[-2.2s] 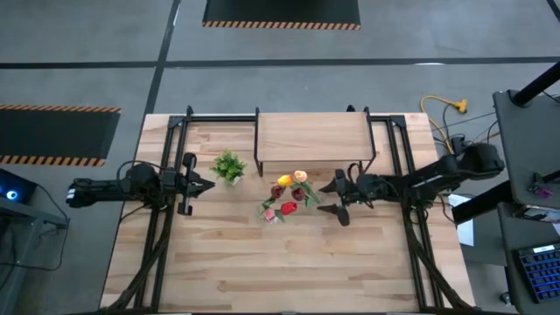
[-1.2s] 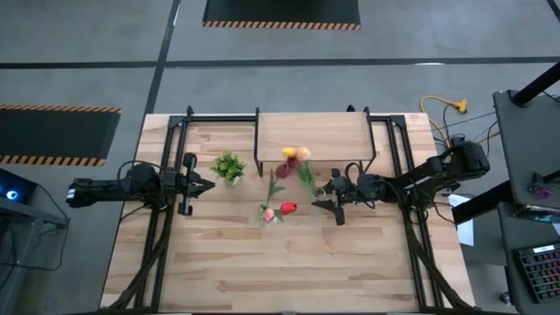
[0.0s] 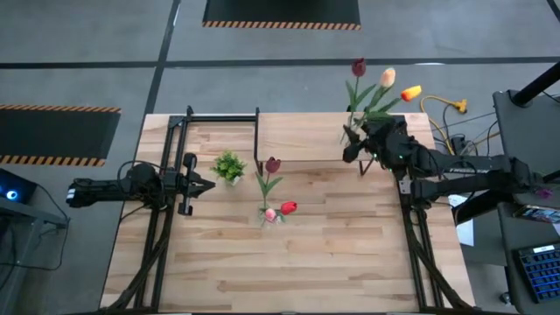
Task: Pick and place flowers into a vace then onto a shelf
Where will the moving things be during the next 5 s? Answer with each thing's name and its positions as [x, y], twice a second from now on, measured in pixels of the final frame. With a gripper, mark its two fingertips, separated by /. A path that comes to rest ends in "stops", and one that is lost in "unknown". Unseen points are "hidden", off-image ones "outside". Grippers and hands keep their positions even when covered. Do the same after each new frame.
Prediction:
clear glass vase: [348, 130] [348, 130] [348, 130] [340, 150] [327, 185] [315, 201] [305, 202] stops
yellow-orange tulip: [384, 108] [380, 102] [376, 96] [364, 141] [345, 220] [337, 257] stops
cream tulip: [372, 101] [371, 98] [370, 94] [359, 143] [340, 226] [329, 265] stops
dark burgundy tulip: [355, 93] [356, 91] [357, 88] [343, 140] [318, 228] [306, 270] stops
robot's right gripper: [344, 125]/[352, 120] [345, 121]/[352, 117] [343, 123]/[355, 116] [341, 151]/[348, 136] [348, 156]/[355, 141] [348, 156]/[355, 141] [347, 158]/[354, 142] [329, 179]/[330, 158] [312, 199]/[305, 183] [314, 214]/[302, 202] [314, 220]/[298, 215]

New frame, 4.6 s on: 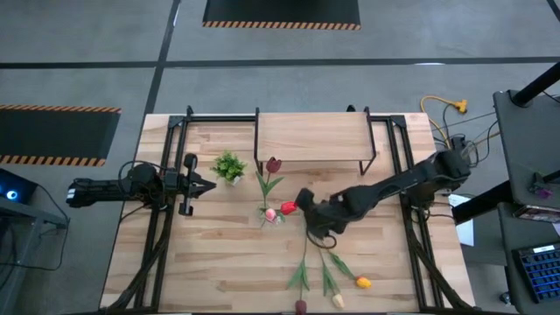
clear glass vase: [304, 204] [305, 204] [305, 204] [314, 204] [316, 205] [317, 207] [317, 208] [316, 213] [315, 219] [315, 224] [315, 227]
yellow-orange tulip: [336, 257] [336, 257] [336, 257] [337, 260] [337, 261] [337, 263] [334, 268] [330, 274] [328, 278] stops
cream tulip: [326, 266] [326, 266] [326, 266] [327, 266] [325, 269] [325, 270] [322, 271] [315, 273] stops
robot's right gripper: [315, 217]/[301, 207] [315, 219]/[298, 215] [315, 215]/[299, 214] [314, 217]/[307, 214] [315, 220]/[307, 217] [317, 229]/[309, 228] [318, 237]/[310, 235] [317, 239]/[309, 236] stops

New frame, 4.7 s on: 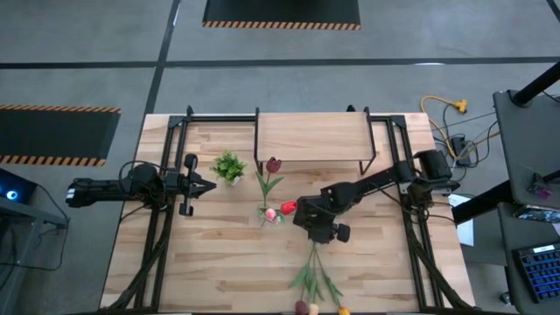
clear glass vase: [315, 226] [316, 227] [317, 229] [317, 229] [317, 228] [319, 223] [319, 217] [325, 209] [329, 202] [331, 195] [335, 192]
yellow-orange tulip: [328, 280] [326, 281] [324, 282] [321, 281] [307, 282] [305, 282] [304, 280] [299, 279] stops
cream tulip: [313, 275] [311, 274] [309, 273] [307, 271] [306, 270] [306, 267] [299, 257] [300, 249] [304, 224] [306, 199] [305, 186]
dark burgundy tulip: [306, 271] [307, 272] [307, 274] [306, 272] [303, 271] [304, 271] [295, 262] [295, 255] [294, 231] [293, 205] [295, 189]
red tulip: [281, 212] [281, 212] [281, 212] [281, 212] [281, 212] [281, 212] [281, 212] [281, 212] [280, 208] [279, 203] [275, 193]
robot's right gripper: [318, 244]/[310, 241] [320, 242]/[311, 238] [320, 242]/[311, 239] [318, 240]/[309, 236] [318, 239]/[309, 235] [320, 235]/[311, 231] [315, 225]/[307, 219] [320, 220]/[312, 213] [323, 205]/[319, 196] [324, 204]/[322, 194] [326, 197]/[328, 188]

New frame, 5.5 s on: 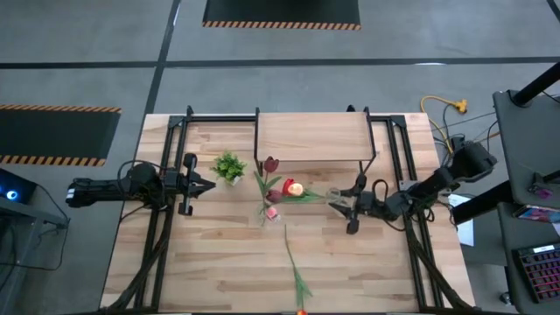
clear glass vase: [337, 197] [330, 200] [327, 194] [333, 186] [330, 184] [339, 179] [338, 180] [337, 181] [326, 198] [300, 237] [275, 255]
cream tulip: [309, 193] [308, 199] [300, 190] [319, 182] [309, 173] [323, 158] [328, 154] [332, 149] [322, 165] [289, 212] [253, 251]
dark burgundy tulip: [298, 197] [297, 200] [291, 192] [311, 182] [303, 172] [319, 155] [321, 154] [323, 152] [312, 171] [281, 220] [246, 250]
robot's right gripper: [328, 202]/[330, 193] [321, 204]/[324, 195] [318, 197]/[321, 189] [324, 187]/[326, 178] [320, 185]/[322, 176] [331, 175]/[333, 166] [337, 171]/[337, 161] [337, 175]/[336, 165] [326, 200]/[324, 189] [294, 238]/[291, 227] [269, 260]/[267, 249]

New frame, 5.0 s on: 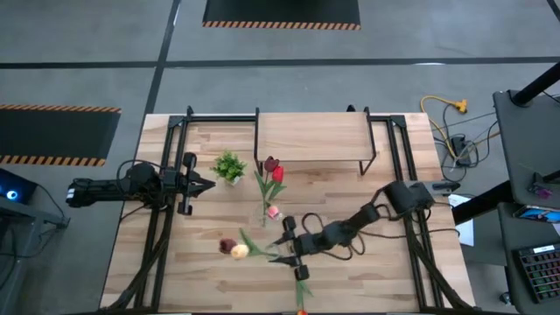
clear glass vase: [275, 255] [267, 256] [263, 257] [265, 256] stops
cream tulip: [253, 251] [239, 248] [231, 247] [235, 248] [236, 248] [240, 246] [244, 245] stops
dark burgundy tulip: [246, 250] [236, 253] [231, 255] [234, 255] [235, 255] [239, 254] [242, 253] stops
robot's right gripper: [269, 260]/[267, 249] [255, 266]/[252, 255] [256, 262]/[254, 252] [258, 262]/[256, 252] [260, 263]/[257, 252] [264, 264]/[261, 247] [277, 257]/[274, 240] [301, 260]/[293, 244] [309, 275]/[296, 268] [306, 278]/[294, 277] [304, 277]/[294, 277]

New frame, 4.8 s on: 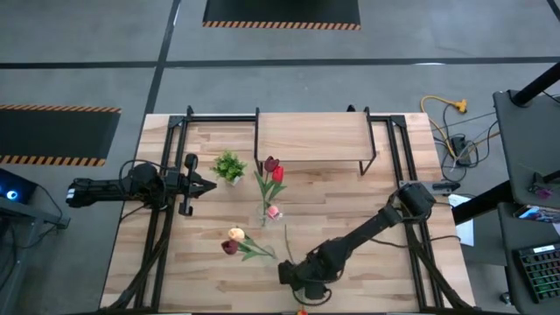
yellow-orange tulip: [297, 278] [298, 278] [304, 276] [304, 275] [304, 274] [304, 274] [306, 275] [308, 269] [309, 257] [302, 249] [290, 246]
robot's right gripper: [305, 279]/[293, 280] [302, 277]/[298, 277] [307, 269]/[307, 269] [311, 261]/[310, 260] [305, 270]/[294, 268] [305, 273]/[294, 276] [304, 272]/[304, 272] [313, 264]/[313, 264] [306, 261]/[306, 261] [305, 233]/[305, 233] [278, 242]/[278, 242]

